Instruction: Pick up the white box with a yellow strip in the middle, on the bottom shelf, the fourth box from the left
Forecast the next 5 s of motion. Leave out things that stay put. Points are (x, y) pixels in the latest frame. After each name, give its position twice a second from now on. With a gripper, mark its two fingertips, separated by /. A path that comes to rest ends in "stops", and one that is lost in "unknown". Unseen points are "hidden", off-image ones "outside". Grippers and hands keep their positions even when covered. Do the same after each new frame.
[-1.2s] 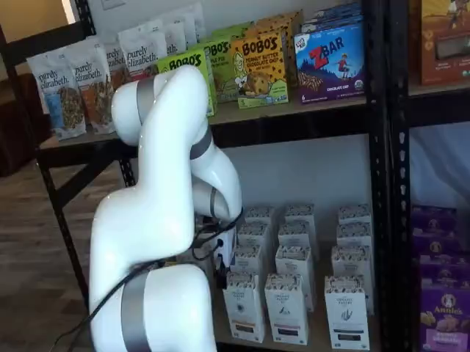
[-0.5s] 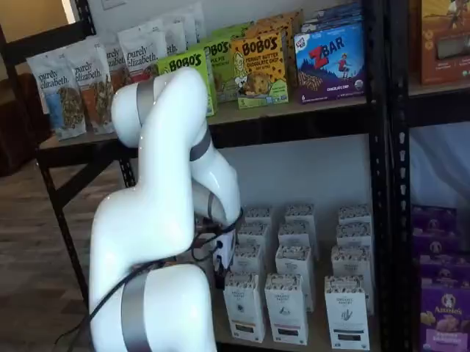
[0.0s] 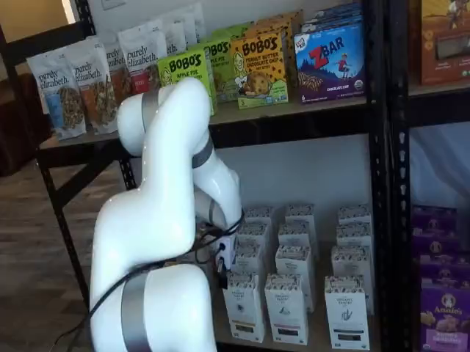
gripper: (223, 280)/(230, 258) (227, 282)/(234, 260) (230, 285)/(237, 262) (233, 285)/(239, 263) (236, 287)/(242, 265) (237, 290)/(243, 269) (237, 293)/(243, 272) (237, 294)/(243, 274) stops

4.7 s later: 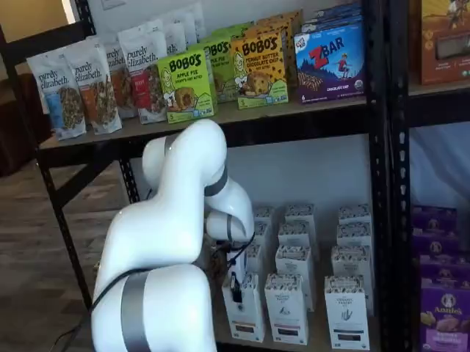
white box with yellow strip: (244, 306) (244, 306) (244, 306) (243, 306) (240, 309) (237, 309) (234, 307) (231, 301) (228, 297) (227, 294) (227, 290)
gripper: (238, 292)/(242, 277) (237, 292)/(241, 278) (237, 290)/(241, 279) (236, 291)/(240, 280) (233, 294)/(237, 282) (230, 293)/(234, 281) (227, 291)/(231, 278) (224, 284)/(228, 271) (219, 279)/(223, 266) (219, 277)/(223, 264) (219, 275)/(223, 261)

